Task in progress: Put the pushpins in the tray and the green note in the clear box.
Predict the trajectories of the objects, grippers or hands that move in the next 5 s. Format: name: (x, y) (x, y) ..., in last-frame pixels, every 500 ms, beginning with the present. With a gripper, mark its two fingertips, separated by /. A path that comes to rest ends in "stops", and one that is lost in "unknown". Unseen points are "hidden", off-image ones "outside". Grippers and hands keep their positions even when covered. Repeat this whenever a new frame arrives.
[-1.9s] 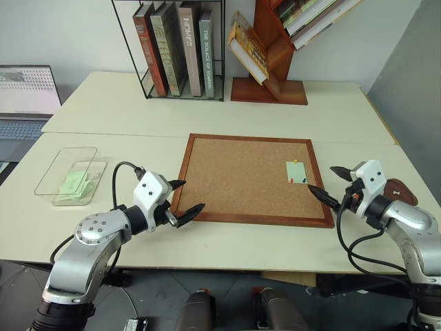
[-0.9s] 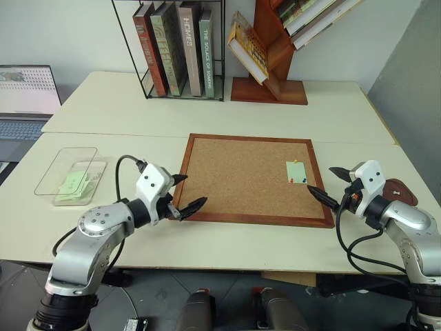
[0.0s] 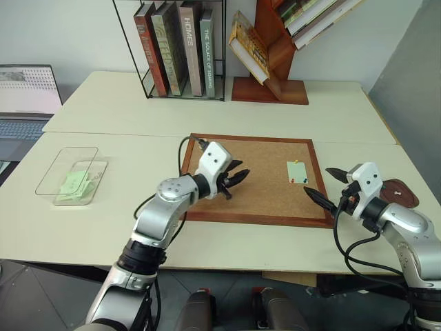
yellow pushpin: (296, 162) (296, 162) (296, 162) (296, 162) hidden hidden hidden hidden hidden (389, 192) (389, 192)
left gripper: (243, 161)/(250, 170) (254, 181)/(256, 183) (254, 184)/(255, 186) stops
right gripper: (325, 169)/(303, 187) (311, 161)/(291, 178) (303, 153)/(283, 165) (298, 158)/(287, 163) (294, 159)/(290, 161) (313, 150)/(311, 152) (338, 140)/(336, 142) (376, 179)/(374, 181) (385, 188)/(383, 190) (392, 180)/(380, 188) (345, 177)/(324, 187)

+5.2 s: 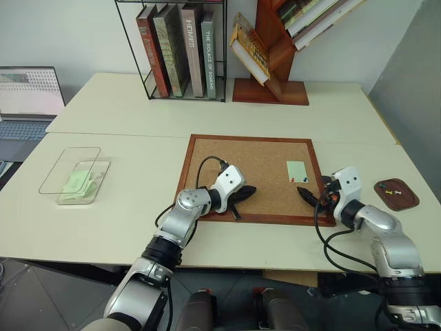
blue pushpin: (305, 180) (305, 180) hidden hidden hidden hidden hidden (387, 185) stops
right gripper: (320, 177)/(297, 187) (310, 174)/(297, 180) (305, 174)/(303, 176) (310, 160)/(308, 162) (347, 168)/(345, 170) (384, 183)/(381, 186) (392, 180)/(386, 184) (400, 167)/(385, 174) (339, 170)/(321, 180) (299, 176)/(286, 183) (293, 175)/(290, 177)

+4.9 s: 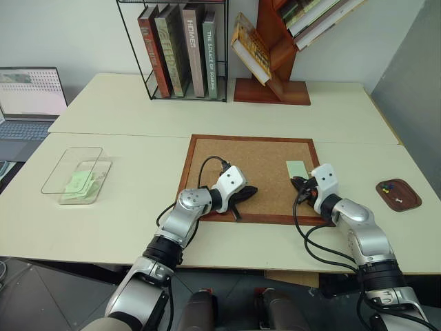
red pushpin: (291, 180) (292, 168) (291, 158) (286, 159) hidden hidden hidden hidden hidden hidden hidden
green note: (296, 172) (294, 167) (291, 163) (285, 163) (274, 165) (273, 165) (274, 168) (274, 167) (274, 170) (274, 170) (274, 165)
left gripper: (257, 188)/(258, 190) (258, 186)/(259, 188) (257, 180)/(258, 181) (256, 161)/(265, 175) (274, 151)/(282, 170) (276, 158)/(282, 169) (280, 166)/(281, 168) (275, 168)/(276, 170) (275, 170)/(276, 172) (274, 170)/(275, 172) (274, 165)/(276, 168)
right gripper: (294, 177)/(290, 179) (293, 165)/(290, 167) (291, 155)/(289, 157) (286, 157)/(284, 159) (274, 158)/(272, 161) (274, 159)/(271, 161) (274, 156)/(272, 159) (354, 141)/(352, 144) (385, 185)/(383, 188) (385, 185)/(383, 188) (394, 170)/(382, 181)

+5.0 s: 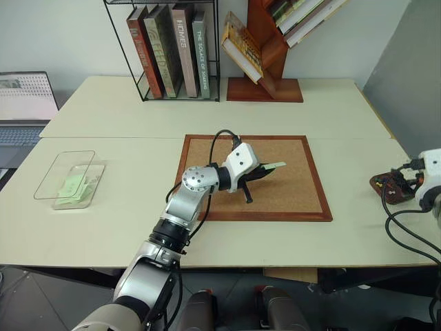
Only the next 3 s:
green note: (274, 165) (175, 150) (82, 148) (62, 160) (54, 174) (67, 183) (72, 183)
left gripper: (274, 165)/(276, 168) (179, 149)/(180, 152) (86, 149)/(88, 151) (61, 160)/(68, 161) (43, 173)/(65, 170) (31, 153)/(70, 154) (76, 126)/(120, 132)
right gripper: (394, 170)/(382, 181) (297, 160)/(287, 180) (236, 154)/(229, 178) (236, 154)/(227, 178) (234, 154)/(225, 178) (234, 148)/(225, 172) (254, 136)/(240, 158)

